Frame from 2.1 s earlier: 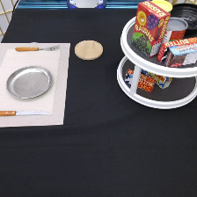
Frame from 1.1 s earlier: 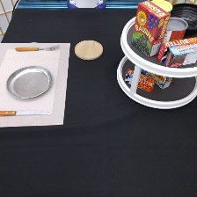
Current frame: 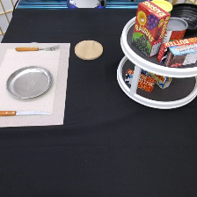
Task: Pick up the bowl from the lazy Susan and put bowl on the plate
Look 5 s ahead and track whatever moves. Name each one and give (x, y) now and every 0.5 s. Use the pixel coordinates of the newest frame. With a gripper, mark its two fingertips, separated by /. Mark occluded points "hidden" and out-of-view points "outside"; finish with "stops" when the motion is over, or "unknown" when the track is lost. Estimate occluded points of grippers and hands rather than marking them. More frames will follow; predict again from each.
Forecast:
black bowl: (188, 18) (188, 18) (188, 18) (188, 18) (188, 18) (187, 18) (177, 17) (167, 15) stops
gripper: (106, 6)/(130, 2) (116, 16)/(141, 8) (116, 22)/(139, 11) (114, 32)/(136, 22) (110, 39)/(131, 30) (111, 43)/(131, 34) (113, 50)/(133, 41) (119, 63)/(141, 52) (114, 54)/(136, 41) (108, 37)/(130, 23) (111, 31)/(133, 17)

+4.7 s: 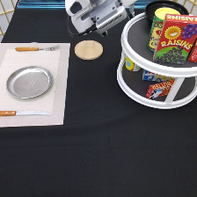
black bowl: (167, 15) (167, 15) (165, 16) (160, 18) (154, 20) (149, 22) stops
gripper: (107, 34)/(129, 20) (116, 32)/(137, 18) (114, 40)/(134, 28) (113, 43)/(133, 33) (114, 53)/(136, 43) (120, 64)/(142, 53) (121, 63)/(145, 50) (112, 47)/(137, 30) (103, 28)/(129, 13) (113, 14)/outside (118, 20)/(142, 7)

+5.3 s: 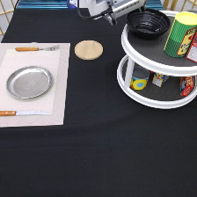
black bowl: (148, 23) (149, 23) (150, 23) (151, 22) (145, 9) (127, 0) (99, 7) (69, 11) (51, 31) (36, 53) (27, 64)
gripper: (116, 23)/(139, 12) (119, 25)/(142, 16) (127, 22)/(138, 19) (131, 22)/(132, 22) (126, 6)/(126, 6) outside (76, 1)/(76, 1) (50, 4)/(51, 4) (32, 25)/(33, 25) (31, 45)/(31, 45) (30, 52)/(30, 52)

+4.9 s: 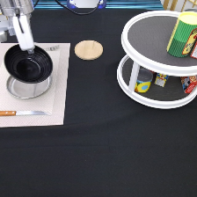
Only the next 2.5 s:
black bowl: (28, 63) (20, 69) (26, 73) (27, 74) (27, 75) (29, 76)
gripper: (31, 52)/(31, 52) (28, 57)/(28, 57) (33, 61)/(33, 61) (36, 64)/(36, 64) (40, 63)/(37, 70) (43, 53)/(36, 66)

